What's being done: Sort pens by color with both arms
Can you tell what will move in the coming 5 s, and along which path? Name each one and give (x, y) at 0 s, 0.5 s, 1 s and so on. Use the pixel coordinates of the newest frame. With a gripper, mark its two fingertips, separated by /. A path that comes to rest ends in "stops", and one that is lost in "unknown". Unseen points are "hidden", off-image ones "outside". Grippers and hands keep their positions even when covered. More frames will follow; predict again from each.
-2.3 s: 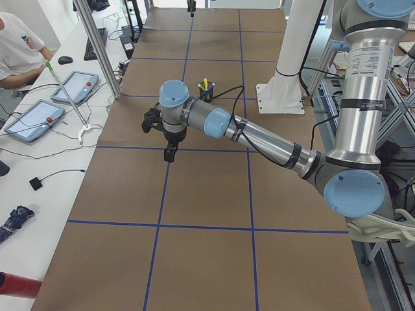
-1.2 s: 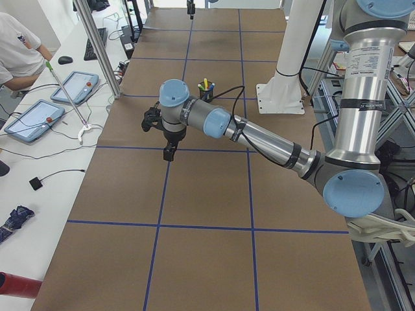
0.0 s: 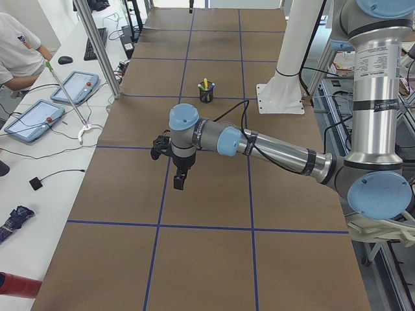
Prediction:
robot's left gripper: (180, 188)/(188, 169) (183, 190)/(190, 171) (184, 190)/(191, 171) (185, 187)/(192, 167) (184, 185)/(192, 166) (184, 184)/(191, 165) (185, 183)/(192, 163) stops
robot's right gripper: (191, 14)/(191, 9) (194, 14)/(194, 10) (195, 20)/(195, 17) (198, 37)/(200, 36) (206, 62)/(209, 61) (214, 76)/(215, 72) (216, 83)/(215, 77) (217, 86)/(214, 80) (216, 87)/(213, 81) (214, 88)/(211, 82) (212, 89)/(211, 86)

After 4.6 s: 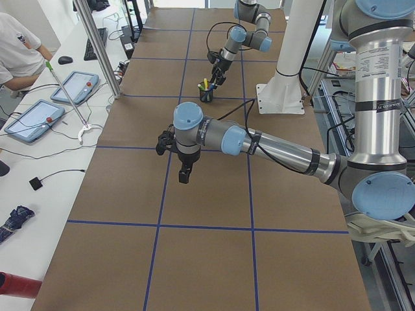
blue pen: (208, 92) (208, 91) (208, 90) (208, 77) (194, 73) (176, 71) (157, 70) (155, 71) (157, 74) (159, 78) (159, 78)
robot's left gripper: (186, 181)/(193, 162) (186, 180)/(193, 161) (186, 179)/(193, 160) (186, 176)/(193, 157) (183, 173)/(190, 153) (179, 168)/(185, 149) (180, 156)/(183, 137) (179, 144)/(181, 126) (184, 130)/(184, 114) (195, 109)/(191, 94) (210, 97)/(204, 85)
robot's right gripper: (214, 88)/(211, 83) (212, 89)/(211, 87) (209, 84)/(209, 82) (211, 69)/(210, 67) (203, 55)/(202, 54) (181, 56)/(181, 54) (161, 66)/(162, 65) (158, 68)/(159, 67) (160, 70)/(161, 66) (165, 67)/(166, 60) (167, 52)/(168, 47)

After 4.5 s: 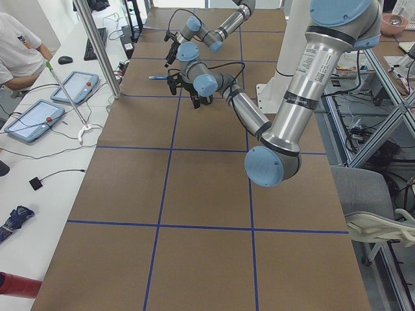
white marker with red cap: hidden hidden hidden (205, 93) (205, 93) (205, 93) (201, 90) (188, 82) (175, 74) (165, 75) (155, 78)
robot's left gripper: (195, 109)/(191, 94) (209, 97)/(204, 85) (213, 95)/(209, 82) (212, 94)/(209, 83) (210, 95)/(206, 85) (208, 92)/(207, 88) (208, 85)/(207, 82) (205, 75)/(204, 72) (183, 71)/(182, 68) (160, 70)/(160, 67) (154, 76)/(153, 73)
robot's right gripper: (165, 67)/(166, 60) (167, 52)/(168, 48) (167, 48)/(169, 44) (167, 47)/(169, 43) (166, 47)/(168, 42) (167, 47)/(168, 43) (167, 47)/(168, 43) (167, 47)/(168, 42) (165, 39)/(166, 35) (164, 25)/(167, 23) (165, 21)/(169, 19)

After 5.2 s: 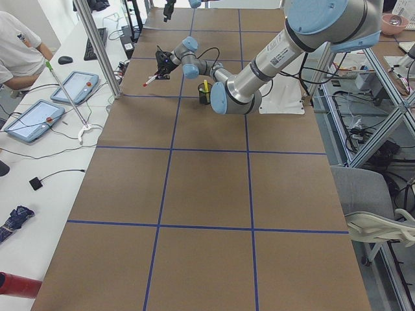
white marker with red cap: (152, 79) (157, 85) (161, 90) hidden hidden hidden hidden (161, 91) stops
robot's left gripper: (156, 78)/(156, 76) (162, 81)/(161, 78) (166, 80)/(164, 68) (159, 88)/(158, 74) (150, 117)/(151, 101) (149, 145)/(152, 128) (152, 156)/(155, 138) (153, 159)/(157, 141) (153, 158)/(157, 140) stops
robot's right gripper: (165, 22)/(169, 20) (166, 23)/(169, 21) (166, 25)/(169, 23) (166, 31)/(170, 28) (173, 52)/(175, 46) (187, 76)/(185, 68) (199, 88)/(192, 79) (203, 91)/(196, 84) (204, 92)/(198, 86) (204, 92)/(199, 87) (202, 90)/(200, 88)

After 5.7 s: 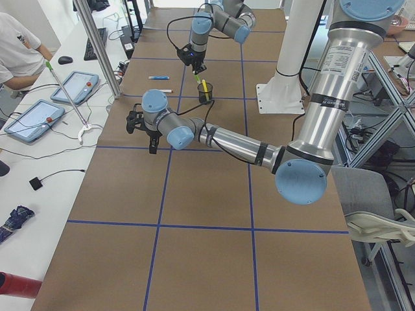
green pen: (198, 78) (174, 75) (162, 80) (150, 85) hidden hidden hidden hidden hidden (159, 100) (159, 100)
robot's left gripper: (154, 151)/(157, 133) (154, 149)/(157, 132) (155, 148)/(159, 130) (157, 147)/(159, 128) (157, 146)/(159, 128) (157, 146)/(159, 128) (157, 146)/(159, 128) (160, 137)/(160, 120) (170, 117)/(168, 102) (185, 96)/(182, 84) (200, 86)/(194, 77)
robot's right gripper: (196, 74)/(194, 72) (176, 68)/(175, 66) (155, 71)/(155, 69) (149, 80)/(150, 78) (153, 87)/(154, 85) (157, 89)/(157, 87) (161, 90)/(162, 80) (164, 80)/(164, 72) (166, 59)/(167, 53) (172, 39)/(175, 36) (174, 36)/(177, 34)

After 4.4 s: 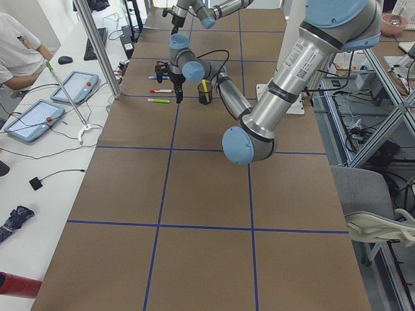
yellow pen: (206, 91) (206, 91) (206, 91) (206, 91) (206, 91) (206, 90) (206, 89) (202, 84) (195, 74) (178, 73) (159, 76)
robot's left gripper: (180, 101)/(178, 88) (197, 87)/(191, 78) (202, 81)/(196, 75) (202, 83)/(198, 78) (205, 85)/(202, 81) (205, 84)/(203, 82) (205, 84)/(204, 83) (202, 76)/(201, 75) (195, 65)/(194, 64) (179, 61)/(179, 59) (151, 79)/(151, 76)

